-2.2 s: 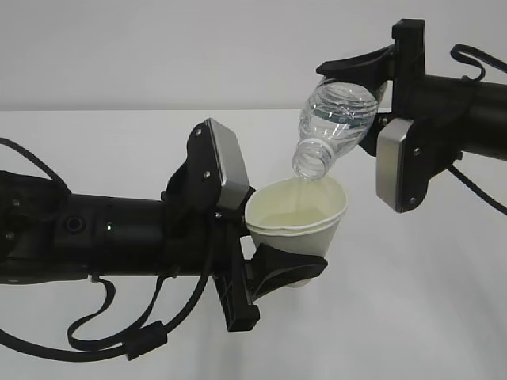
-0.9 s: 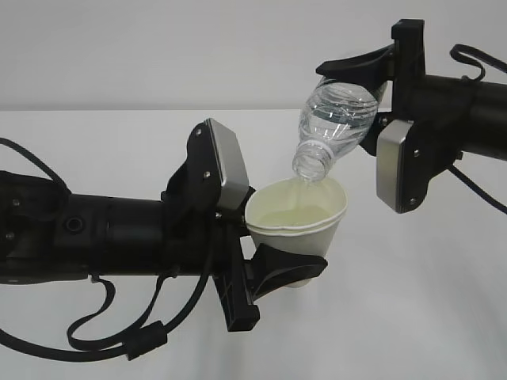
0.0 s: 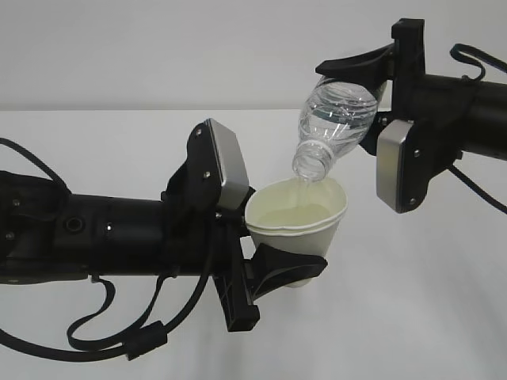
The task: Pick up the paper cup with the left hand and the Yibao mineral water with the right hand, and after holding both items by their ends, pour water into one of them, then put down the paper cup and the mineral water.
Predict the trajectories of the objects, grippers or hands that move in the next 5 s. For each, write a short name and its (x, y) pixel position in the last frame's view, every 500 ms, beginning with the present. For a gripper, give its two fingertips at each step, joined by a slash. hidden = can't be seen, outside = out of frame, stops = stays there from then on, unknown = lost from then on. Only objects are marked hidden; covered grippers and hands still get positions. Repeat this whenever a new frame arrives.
clear plastic water bottle: (340, 115) (339, 113) (339, 111) (339, 110) (339, 110) (339, 109) (339, 107) (340, 102) (341, 98) (344, 86) (349, 63)
robot's right gripper: (322, 109)/(320, 69) (322, 108)/(320, 68) (321, 105)/(320, 65) (321, 105)/(319, 65) (322, 104)/(320, 64) (322, 104)/(320, 64) (322, 102)/(321, 62) (320, 101)/(321, 59) (320, 99)/(322, 56) (320, 89)/(327, 44) (323, 75)/(336, 28)

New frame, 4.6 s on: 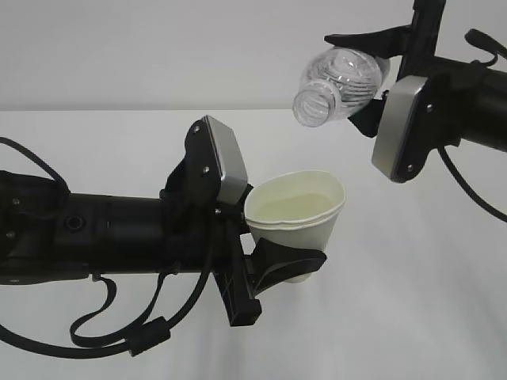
clear plastic water bottle: (345, 82) (351, 56) (364, 32) (374, 31) (387, 20) (399, 16) (414, 12) (430, 18) (446, 24) (458, 29) (466, 32)
robot's right gripper: (320, 87)/(329, 41) (325, 69)/(340, 22) (336, 52)/(358, 6) (344, 56)/(369, 13) (352, 46)/(381, 7) (362, 45)/(393, 10) (374, 36)/(409, 6) (395, 34)/(432, 11) (408, 41)/(445, 22) (420, 42)/(459, 27) (430, 42)/(469, 31)

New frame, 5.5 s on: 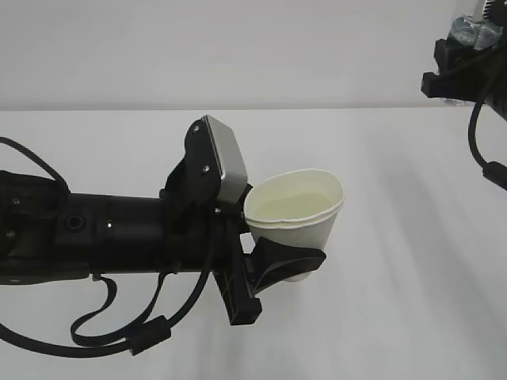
white paper cup: (293, 220) (293, 220) (291, 211) (285, 193) (272, 176) (244, 159) (222, 146) (196, 136) (174, 127) (150, 119) (126, 113)
robot's left gripper: (306, 226)/(321, 258) (306, 226)/(321, 258) (303, 215)/(320, 244) (298, 200)/(316, 226) (287, 184)/(307, 206) (256, 166)/(275, 184) (237, 154)/(256, 171) (209, 141)/(228, 156) (187, 132)/(207, 144) (165, 126)/(185, 137) (141, 120)/(162, 129)

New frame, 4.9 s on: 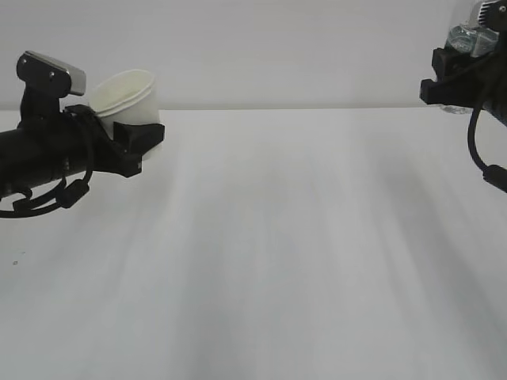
white paper cup: (129, 114) (108, 110) (86, 106) (63, 103) (48, 104) (52, 117) (57, 132) (54, 133) (56, 136) (60, 147) (62, 158)
robot's left gripper: (144, 121)/(165, 130) (122, 115)/(143, 123) (99, 111)/(121, 117) (78, 108)/(101, 114) (60, 108)/(83, 112) (67, 129)/(89, 133) (70, 142)/(92, 146) (66, 140)/(88, 144) (66, 140)/(88, 144) (71, 151)/(92, 154) (78, 168)/(99, 170)

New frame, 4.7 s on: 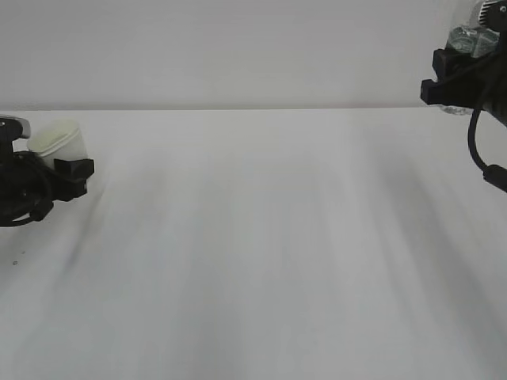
white paper cup: (62, 154) (63, 161) (64, 167) (66, 174) (66, 178) stops
robot's left gripper: (73, 161)/(95, 164) (76, 167)/(97, 171) (79, 177)/(100, 180) (74, 176)/(96, 179) (75, 183)/(96, 186) (72, 183)/(94, 186) (73, 183)/(94, 186) (70, 183)/(96, 186) (67, 183)/(100, 187) (63, 167)/(97, 172) (59, 174)/(93, 178)

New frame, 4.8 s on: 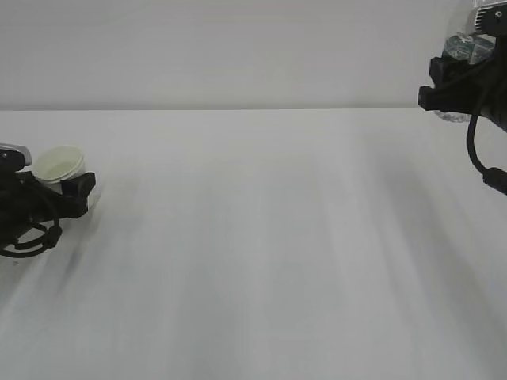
clear plastic water bottle: (470, 48) (470, 49) (470, 49) (470, 50) (469, 51) (469, 52) (468, 59) (467, 65) (466, 67) (458, 83) (449, 100)
robot's left gripper: (61, 173)/(95, 177) (53, 175)/(89, 180) (47, 190)/(83, 193) (38, 194)/(76, 197) (30, 185)/(68, 188) (29, 183)/(67, 186) (13, 164)/(52, 166) stops
robot's right gripper: (435, 67)/(473, 59) (436, 67)/(474, 59) (436, 67)/(475, 60) (437, 67)/(475, 60) (437, 67)/(475, 60) (436, 70)/(474, 63) (433, 79)/(471, 73) (434, 82)/(472, 78) (433, 85)/(471, 81) (425, 104)/(461, 100) (419, 121)/(453, 116)

